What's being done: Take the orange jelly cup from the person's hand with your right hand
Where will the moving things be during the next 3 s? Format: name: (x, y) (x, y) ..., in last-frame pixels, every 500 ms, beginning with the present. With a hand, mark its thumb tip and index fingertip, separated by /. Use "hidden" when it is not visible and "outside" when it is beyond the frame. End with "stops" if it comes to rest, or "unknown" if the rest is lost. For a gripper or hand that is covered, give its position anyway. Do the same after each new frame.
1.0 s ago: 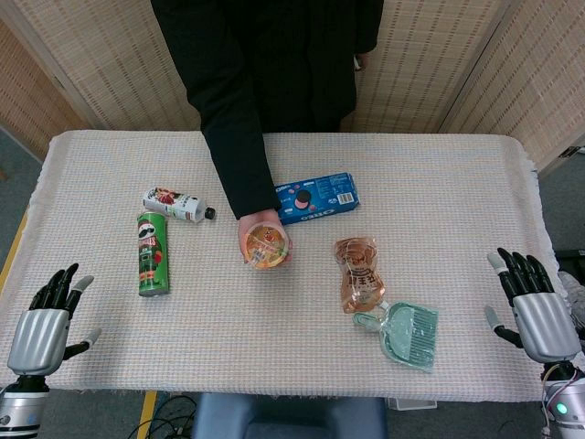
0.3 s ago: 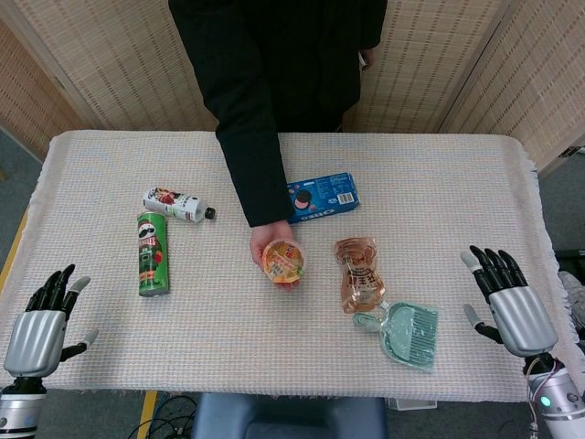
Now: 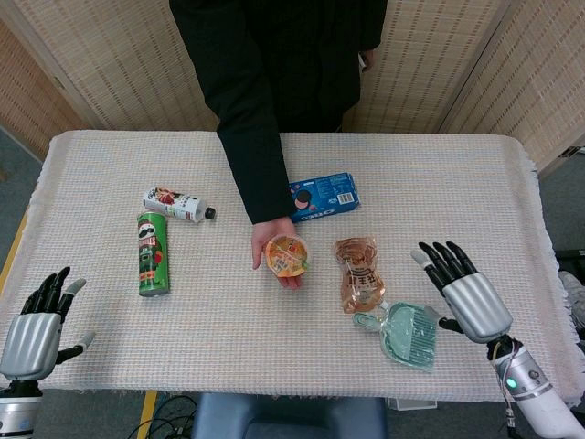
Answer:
orange jelly cup: (286, 256) (282, 256) (274, 254) (274, 255) (325, 241) (340, 257) (321, 270)
left robot hand: (93, 334)/(84, 281) (88, 336)/(78, 283) (82, 337)/(72, 284) (79, 337)/(68, 285) (81, 336)/(71, 284) (87, 338)/(78, 285) (86, 338)/(77, 287)
right robot hand: (427, 308)/(413, 252) (333, 297)/(301, 244) (291, 282)/(254, 232) (280, 276)/(253, 240) (325, 260)/(303, 223) (341, 276)/(319, 247) (325, 288)/(303, 260)
human hand (outstretched) on the left: (255, 268)/(284, 286) (252, 266)/(282, 284) (250, 262)/(277, 283) (247, 262)/(276, 283) (248, 259)/(279, 280) (239, 253)/(270, 277) (239, 253)/(271, 277)
human hand (at person's side) on the right: (362, 67)/(365, 70) (363, 69)/(366, 73) (362, 69)/(364, 74) (360, 69)/(363, 74) (362, 73)/(365, 78) (367, 80)/(369, 86) (367, 81)/(369, 87)

